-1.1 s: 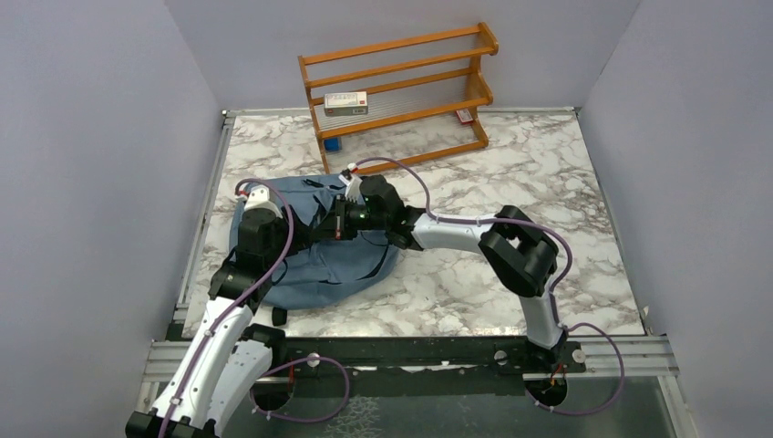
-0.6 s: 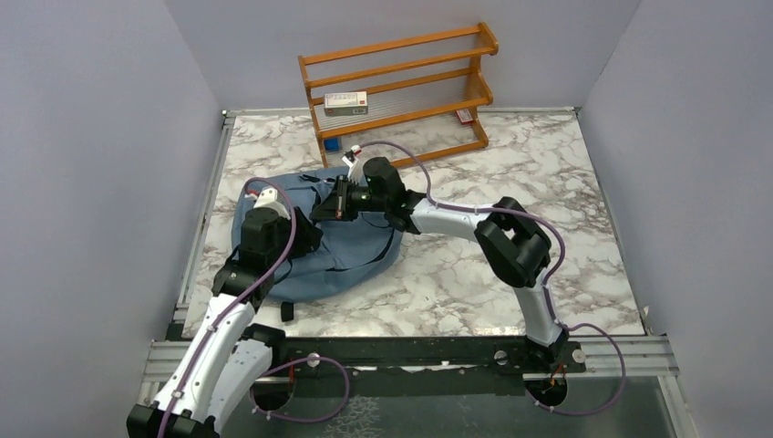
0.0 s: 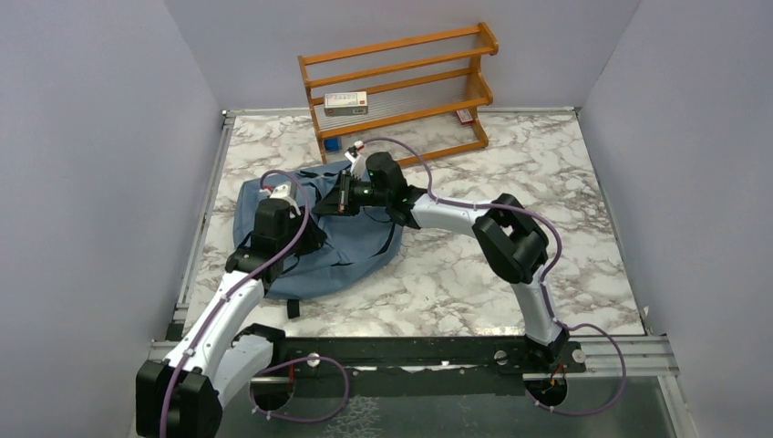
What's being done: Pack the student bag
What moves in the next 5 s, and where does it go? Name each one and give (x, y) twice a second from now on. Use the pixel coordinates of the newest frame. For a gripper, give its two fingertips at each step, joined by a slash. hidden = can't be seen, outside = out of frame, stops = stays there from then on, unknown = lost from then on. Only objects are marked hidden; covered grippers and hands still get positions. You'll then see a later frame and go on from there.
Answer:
blue backpack: (316, 232) (321, 235) (333, 244) (338, 248) (341, 252) (343, 251) (345, 251) (354, 249) (404, 236) (429, 229) (429, 229)
robot's left gripper: (318, 236)/(325, 234) (331, 240)/(331, 240) (348, 256)/(348, 256) (353, 269)/(353, 269) (353, 269)/(353, 269) (344, 255)/(364, 253) (316, 219)/(342, 213) (314, 210)/(340, 206) (307, 208)/(335, 205) (282, 198)/(310, 191) (276, 184)/(310, 178)
robot's right gripper: (314, 210)/(314, 210) (315, 211)/(315, 211) (322, 196)/(322, 196) (326, 193)/(326, 193) (333, 195)/(335, 196) (365, 167)/(379, 166) (399, 198)/(424, 191) (416, 217)/(417, 216) (489, 194)/(490, 194) (491, 179)/(511, 183) (496, 168)/(522, 169)

